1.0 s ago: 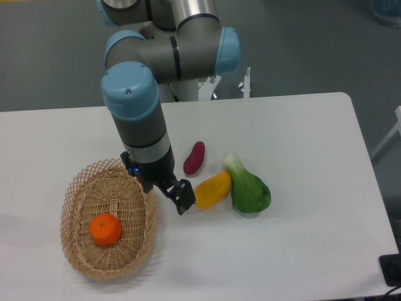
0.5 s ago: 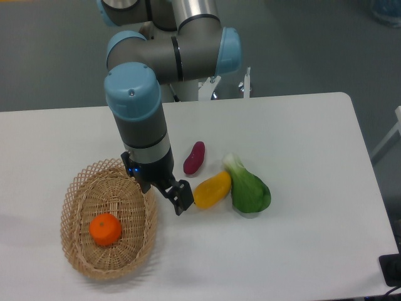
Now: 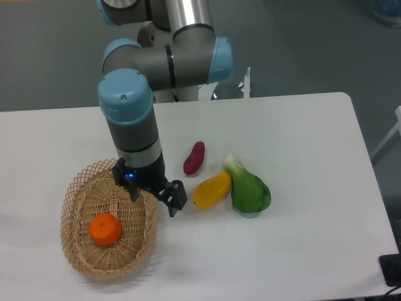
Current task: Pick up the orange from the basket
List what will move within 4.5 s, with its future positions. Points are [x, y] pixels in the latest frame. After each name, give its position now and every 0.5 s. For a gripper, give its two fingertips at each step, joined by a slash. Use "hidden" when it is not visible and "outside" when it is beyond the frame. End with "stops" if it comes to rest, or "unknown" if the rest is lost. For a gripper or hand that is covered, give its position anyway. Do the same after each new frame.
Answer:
round orange fruit: [105, 230] [105, 230] [105, 230] [105, 230] [104, 230] [105, 230] [119, 233] [145, 238] [192, 232] [257, 217]
gripper: [173, 214]/[138, 201] [137, 224]/[103, 209] [118, 227]/[87, 211] [120, 231]/[90, 216] [119, 235]/[89, 219] [118, 236]/[94, 224] [115, 236]/[95, 225] [136, 254]/[111, 243] [228, 233]/[202, 221] [288, 219]/[261, 206]

